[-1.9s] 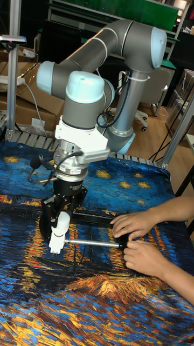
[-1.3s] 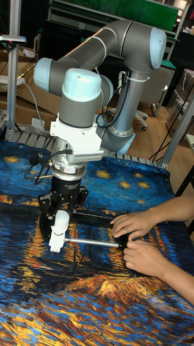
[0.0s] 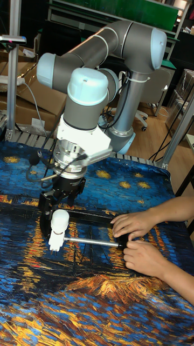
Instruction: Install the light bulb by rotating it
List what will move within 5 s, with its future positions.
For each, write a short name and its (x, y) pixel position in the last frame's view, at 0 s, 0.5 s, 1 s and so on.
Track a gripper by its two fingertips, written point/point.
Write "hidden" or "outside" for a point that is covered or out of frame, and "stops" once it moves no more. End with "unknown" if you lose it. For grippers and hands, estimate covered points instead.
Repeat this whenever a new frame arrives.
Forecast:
black two-finger gripper: (47, 218)/(70, 206) (50, 221)/(68, 210) (54, 224)/(66, 213) (56, 226)/(65, 216) (55, 226)/(66, 217) (55, 225)/(68, 218) (54, 224)/(69, 219) (52, 223)/(70, 220) (52, 220)/(70, 219) (53, 214)/(71, 212) (55, 207)/(71, 206)

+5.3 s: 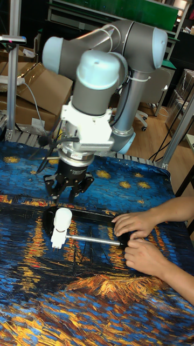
black two-finger gripper: (56, 203)/(71, 202) (60, 207)/(65, 208) (53, 218)/(55, 218) (49, 222)/(51, 222) (50, 220)/(53, 221) (53, 218)/(56, 219) (55, 217)/(58, 218) (58, 215)/(60, 216) (64, 213)/(66, 214) (70, 211)/(72, 212) (74, 206)/(76, 207)

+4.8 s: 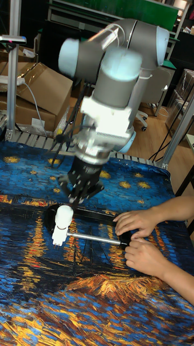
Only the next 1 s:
black two-finger gripper: (72, 210)/(75, 211) (76, 201)/(79, 201) (80, 191)/(83, 192)

